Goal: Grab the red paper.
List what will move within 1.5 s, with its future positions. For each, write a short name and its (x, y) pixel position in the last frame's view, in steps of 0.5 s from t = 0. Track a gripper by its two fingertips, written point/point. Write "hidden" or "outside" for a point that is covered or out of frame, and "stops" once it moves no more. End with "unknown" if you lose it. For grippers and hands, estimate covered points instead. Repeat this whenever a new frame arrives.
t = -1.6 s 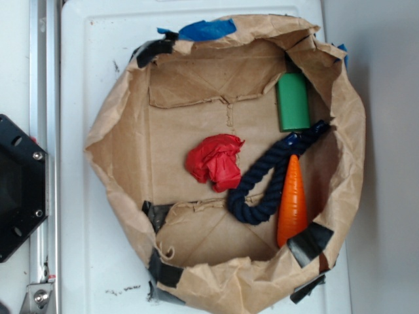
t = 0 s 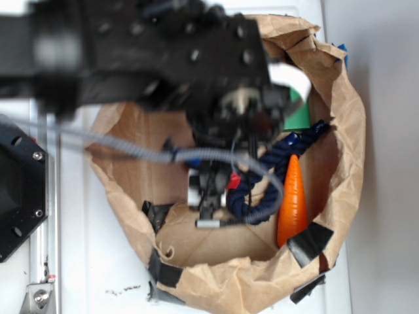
crumpled red paper: (215, 162) (224, 163) (240, 165) (241, 162)
robot's right gripper: (207, 123)/(208, 188) (213, 131)/(210, 185) (232, 138)/(229, 187) (228, 143)/(226, 182)

